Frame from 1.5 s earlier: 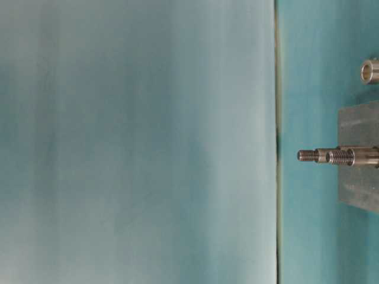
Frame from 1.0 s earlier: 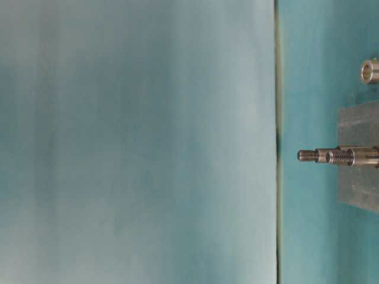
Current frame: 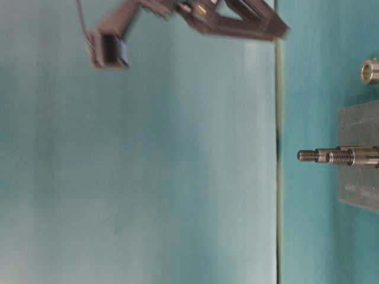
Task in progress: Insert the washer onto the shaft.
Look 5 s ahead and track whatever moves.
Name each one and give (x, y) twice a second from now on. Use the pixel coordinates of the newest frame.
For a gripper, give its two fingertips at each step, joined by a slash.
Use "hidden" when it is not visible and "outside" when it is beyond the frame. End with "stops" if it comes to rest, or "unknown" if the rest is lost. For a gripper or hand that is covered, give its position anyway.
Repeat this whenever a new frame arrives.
small metal sleeve washer: (371, 72) (371, 72) (371, 72) (355, 80) (329, 94) (303, 108) (267, 150) (298, 153) (300, 154) (301, 154) (313, 154)
robot's right gripper: (290, 38)/(274, 43) (351, 76)/(322, 77) outside/(349, 79) outside/(359, 79) outside/(367, 80) (302, 119)/(293, 118) (268, 163)/(261, 159) (301, 165)/(292, 161) (303, 162)/(294, 159) (306, 160)/(296, 157) (316, 159)/(293, 149)

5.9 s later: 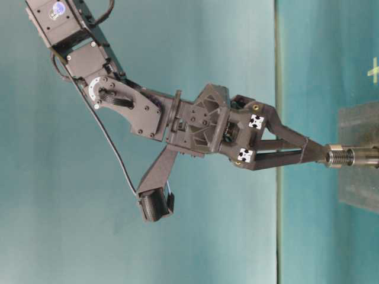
large metal sleeve washer: hidden hidden hidden hidden hidden hidden (303, 132) (320, 146) (340, 156) (359, 157) (371, 157)
robot's right gripper: (324, 162)/(304, 149) (355, 84)/(329, 84) outside outside outside outside (304, 152)/(295, 148) (330, 161)/(319, 157) (354, 164)/(341, 159) (372, 178)/(342, 166) outside/(354, 159)

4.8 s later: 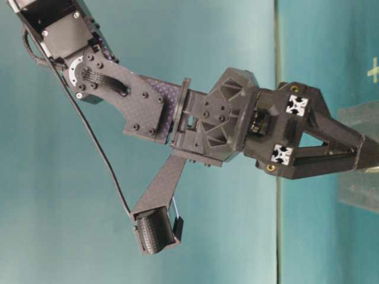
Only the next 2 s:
robot's right gripper: outside/(358, 158) (362, 181)/(333, 166) outside/(349, 164) (303, 138)/(286, 131) (276, 108)/(265, 106)

